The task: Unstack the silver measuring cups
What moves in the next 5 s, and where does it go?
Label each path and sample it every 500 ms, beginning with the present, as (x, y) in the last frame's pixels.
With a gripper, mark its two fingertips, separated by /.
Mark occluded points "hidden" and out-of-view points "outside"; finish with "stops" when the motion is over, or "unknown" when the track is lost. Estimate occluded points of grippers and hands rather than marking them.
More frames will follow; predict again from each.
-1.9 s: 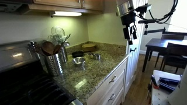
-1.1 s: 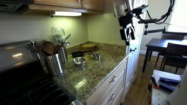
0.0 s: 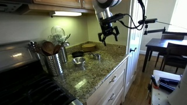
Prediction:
gripper: (116, 41)/(106, 45) (114, 43)/(104, 47) (111, 49)/(101, 52) (108, 51)/(99, 53) (105, 52)/(96, 54) (103, 54)/(95, 55) (102, 56)/(94, 57) (100, 57)/(95, 58) stops

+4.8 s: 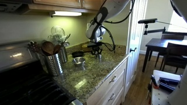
gripper: (99, 57)/(97, 58) (100, 57)/(95, 57) (102, 56)/(94, 56) (103, 56)/(95, 57) (101, 57)/(97, 57) (99, 57)/(99, 58) (100, 57)/(99, 57) (100, 57)/(100, 57) (101, 55)/(101, 55) stops

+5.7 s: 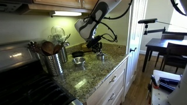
medium silver measuring cup: (101, 55) (100, 55) (99, 55) (98, 55) (97, 57) (95, 58) (93, 61) (93, 62) (93, 64) (93, 65) (93, 66)
small silver measuring cup: (100, 54) (100, 54) (99, 55) (98, 55) (97, 56) (95, 58) (93, 60) (93, 62) (93, 63) stops
gripper: (101, 52)/(101, 53) (99, 52)/(99, 53) (98, 52)/(97, 53) (97, 53)/(97, 54) (97, 54)/(96, 55) (95, 57)/(95, 58) (95, 60)/(94, 61) (95, 62)/(94, 63) (94, 63)/(94, 64) (95, 60)/(92, 66) (95, 58)/(90, 66)

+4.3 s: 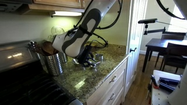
gripper: (95, 61)/(93, 65) (95, 59)/(91, 67) (96, 55)/(90, 63) (99, 51)/(92, 57) (97, 53)/(90, 57) (98, 56)/(90, 59) (98, 57)/(90, 60) (98, 58)/(90, 60) (97, 59)/(89, 60) (95, 60)/(91, 61) (95, 61)/(92, 61)

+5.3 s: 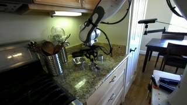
small silver measuring cup: (93, 64) (94, 64) (95, 64) (96, 62) (96, 60) (100, 60) (104, 60) (106, 60) (106, 61) stops
gripper: (95, 61)/(91, 61) (95, 60)/(93, 60) (95, 59)/(93, 60) (96, 59)/(93, 59) (97, 55)/(94, 55) (100, 52)/(98, 53) (106, 54)/(104, 54) (108, 55)/(106, 55) (108, 57)/(105, 57) (108, 58)/(105, 58) (110, 56)/(103, 57)

